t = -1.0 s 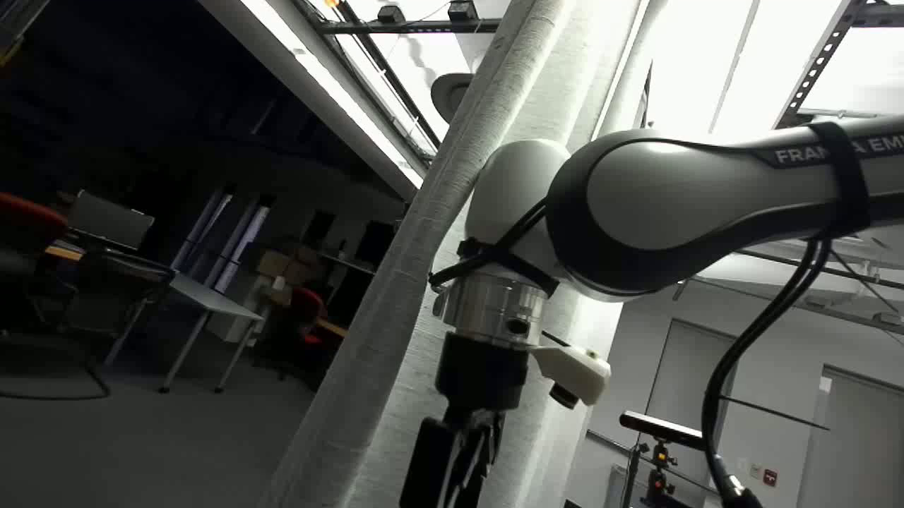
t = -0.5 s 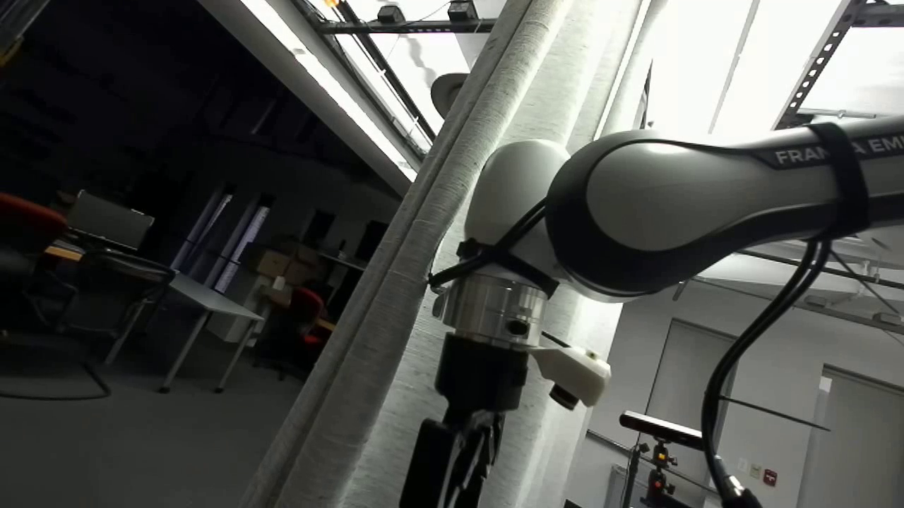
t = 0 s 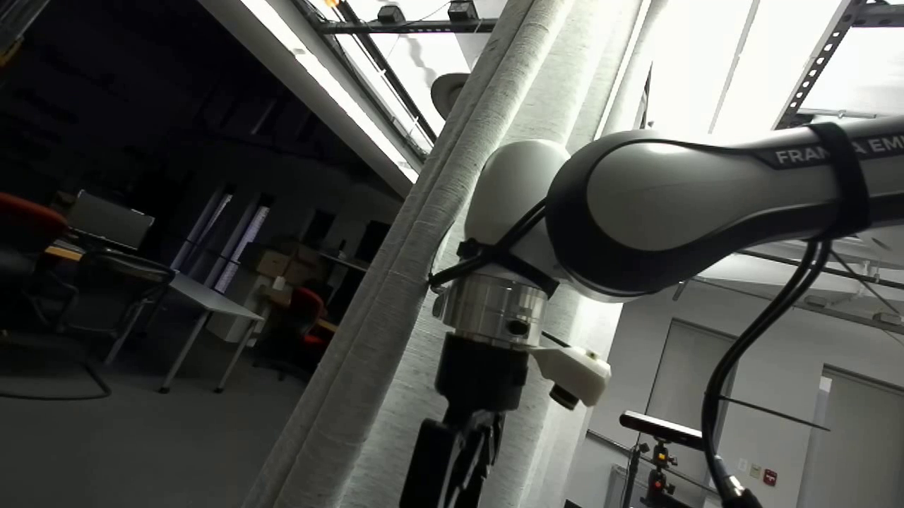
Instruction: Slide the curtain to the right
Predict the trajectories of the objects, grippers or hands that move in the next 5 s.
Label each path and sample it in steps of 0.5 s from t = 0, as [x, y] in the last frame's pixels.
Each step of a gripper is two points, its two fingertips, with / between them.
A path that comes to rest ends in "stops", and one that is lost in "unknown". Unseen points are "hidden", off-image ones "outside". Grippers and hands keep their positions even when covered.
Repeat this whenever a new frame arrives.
gripper: outside outside [432, 462]/[385, 490] [409, 367]/[366, 375] [427, 254]/[390, 237] [451, 186]/[416, 162] [454, 182]/[418, 159] [458, 157]/[423, 129] [483, 74]/[452, 32] [460, 65]/[445, 48] [483, 129]/[482, 127]

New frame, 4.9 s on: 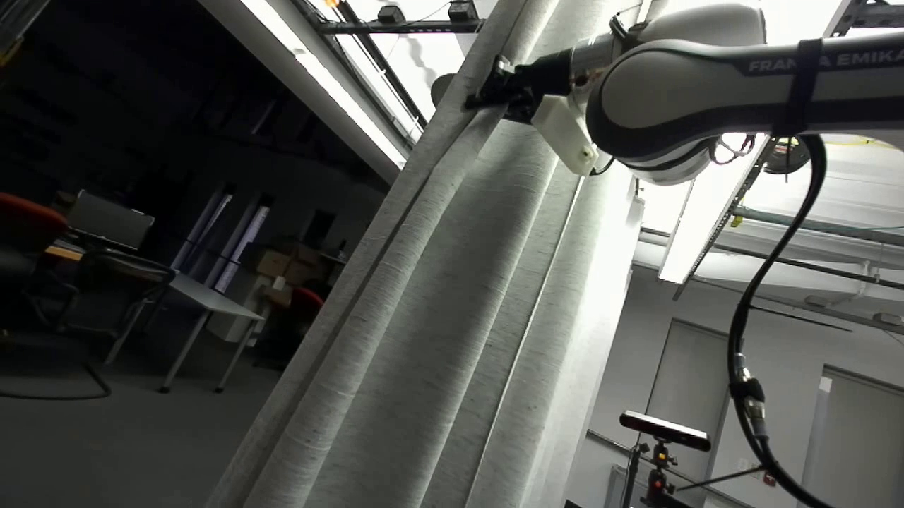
light grey curtain: [480, 265] [528, 276] [568, 274] [557, 263] [573, 263] [591, 264] [608, 265] [605, 260] [562, 263] [541, 264] [539, 263]
gripper: [470, 105]/[468, 104] [530, 175]/[529, 174] [566, 210]/[565, 209] [534, 205]/[533, 204] [536, 210]/[535, 209] [576, 230]/[575, 229] [603, 243]/[603, 242] [600, 243]/[599, 242] [534, 219]/[533, 218] [519, 207]/[519, 206] [520, 202]/[519, 201]

